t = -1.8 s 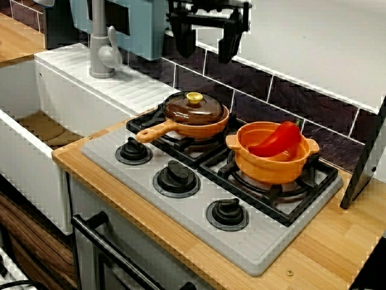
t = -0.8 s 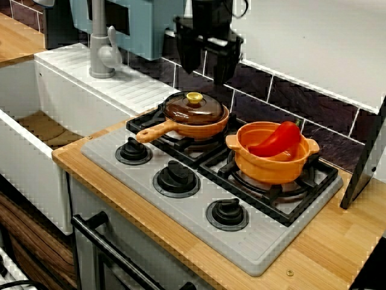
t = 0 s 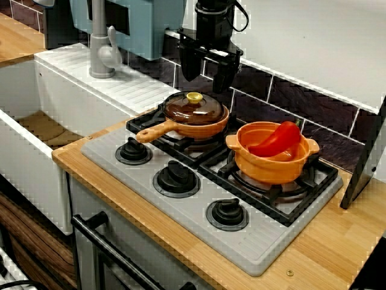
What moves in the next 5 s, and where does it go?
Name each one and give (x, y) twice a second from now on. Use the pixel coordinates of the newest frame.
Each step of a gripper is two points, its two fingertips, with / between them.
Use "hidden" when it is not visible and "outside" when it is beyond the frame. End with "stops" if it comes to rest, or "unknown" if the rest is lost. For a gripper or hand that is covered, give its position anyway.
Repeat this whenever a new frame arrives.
glass lid with yellow knob: (194, 108) (194, 108) (194, 109) (195, 109) (191, 108) (140, 100) (110, 95) hidden hidden hidden hidden
black robot gripper: (190, 81)/(218, 93) (188, 90)/(215, 104) (183, 97)/(210, 111) (184, 98)/(204, 109) (188, 100)/(195, 103) (183, 90)/(190, 92) (175, 81)/(191, 88) (169, 79)/(196, 90) (161, 85)/(189, 98) (151, 92)/(179, 108) (145, 101)/(171, 114)

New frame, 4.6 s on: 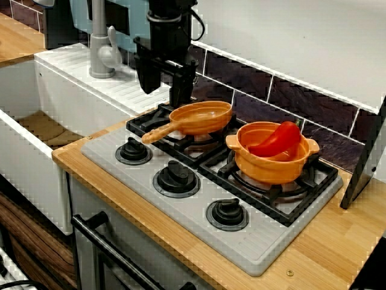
orange frying pan: (191, 121) (191, 121) (191, 121) (191, 121) (191, 121) (191, 121) (191, 121) (189, 119) (184, 113) (178, 108) (179, 105)
black robot gripper: (148, 93)/(177, 109) (144, 104)/(170, 116) (137, 112)/(162, 124) (136, 116)/(162, 127) (142, 122)/(168, 134) (146, 131)/(172, 143) (150, 133)/(171, 143) (153, 132)/(169, 140) (148, 127)/(164, 135) (144, 122)/(159, 130) (144, 119)/(159, 129)

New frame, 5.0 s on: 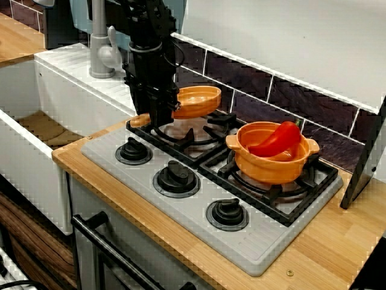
orange frying pan: (179, 105) (182, 107) (182, 110) (181, 111) stops
black robot gripper: (144, 119)/(159, 129) (147, 121)/(160, 131) (145, 123)/(159, 134) (144, 125)/(157, 136) (142, 121)/(160, 133) (141, 114)/(165, 127) (149, 104)/(174, 118) (162, 97)/(187, 112) (170, 91)/(196, 105) (182, 93)/(209, 107) (195, 103)/(223, 118)

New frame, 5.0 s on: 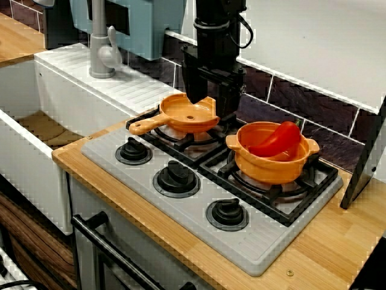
orange two-handled pot: (272, 152) (272, 152) (272, 152) (272, 152) (272, 152) (272, 152) (261, 146) (248, 130) (229, 104) (208, 77) (188, 51)
red pepper: (277, 140) (277, 140) (277, 140) (277, 140) (277, 140) (277, 140) (266, 134) (253, 117) (233, 90) (212, 63) (191, 36)
black robot gripper: (195, 103)/(223, 118) (210, 103)/(239, 117) (218, 108)/(247, 122) (221, 112)/(250, 126) (220, 121)/(249, 136) (221, 131)/(246, 145) (221, 130)/(234, 139) (212, 114)/(222, 121) (193, 89)/(202, 96) (172, 64)/(181, 69) (152, 39)/(160, 43)

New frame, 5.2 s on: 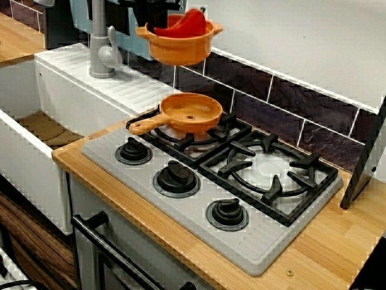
orange two-handled pot: (179, 40) (174, 40) (174, 44) (177, 48) (183, 54) (188, 60) (192, 69) (191, 63) (191, 54) (189, 46) (189, 40)
red pepper: (183, 25) (177, 26) (177, 31) (180, 37) (188, 48) (197, 59) (201, 69) (201, 63) (201, 56) (200, 49) (199, 45)
black robot gripper: (144, 28)/(152, 33) (140, 30)/(148, 35) (141, 34)/(149, 40) (144, 38)/(152, 44) (150, 45)/(158, 50) (156, 52)/(164, 57) (159, 60)/(167, 65) (159, 55)/(167, 60) (159, 47)/(167, 52) (158, 40)/(166, 45) (158, 36)/(165, 40)

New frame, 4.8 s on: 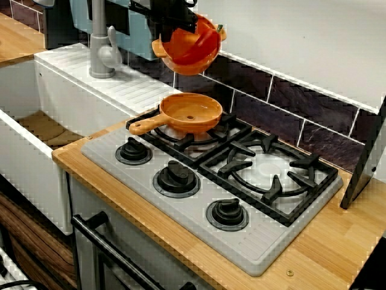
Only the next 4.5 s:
orange two-handled pot: (189, 43) (189, 35) (188, 28) (189, 23) (190, 23) (190, 23) (187, 18) stops
red pepper: (200, 47) (198, 42) (195, 37) (196, 34) (197, 35) (197, 36) (195, 35) (198, 92) (199, 103) (199, 103)
black robot gripper: (158, 39)/(165, 43) (157, 31)/(165, 35) (156, 25)/(164, 28) (158, 20)/(165, 23) (159, 20)/(166, 24) (159, 21)/(167, 24) (155, 16)/(163, 19) (155, 14)/(162, 17) stops

